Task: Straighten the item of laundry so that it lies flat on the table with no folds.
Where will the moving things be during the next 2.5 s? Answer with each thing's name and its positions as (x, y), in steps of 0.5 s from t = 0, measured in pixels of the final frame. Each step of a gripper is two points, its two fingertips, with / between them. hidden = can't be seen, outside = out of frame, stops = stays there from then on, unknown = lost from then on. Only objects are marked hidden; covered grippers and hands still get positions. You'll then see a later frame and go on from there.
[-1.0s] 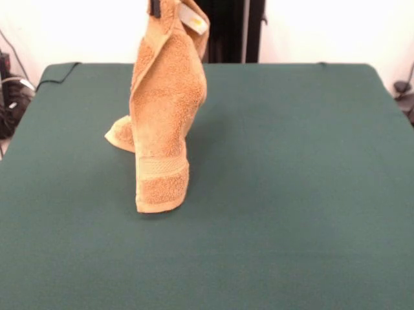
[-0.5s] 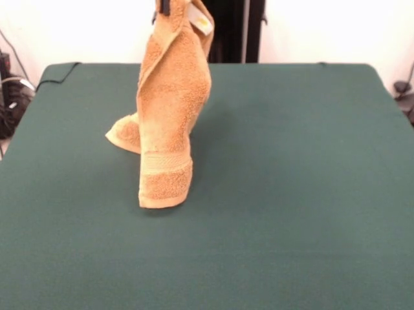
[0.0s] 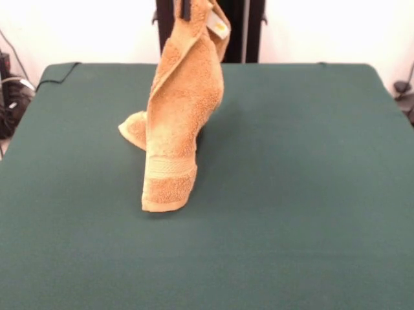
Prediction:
orange towel: (181, 105) (190, 109) (198, 114) (204, 118) (212, 125) (217, 128)
gripper: (204, 22)/(204, 22) (219, 29)/(219, 29) (231, 37)/(231, 37) (241, 49)/(241, 49) (253, 63)/(253, 63) (273, 75)/(273, 75)

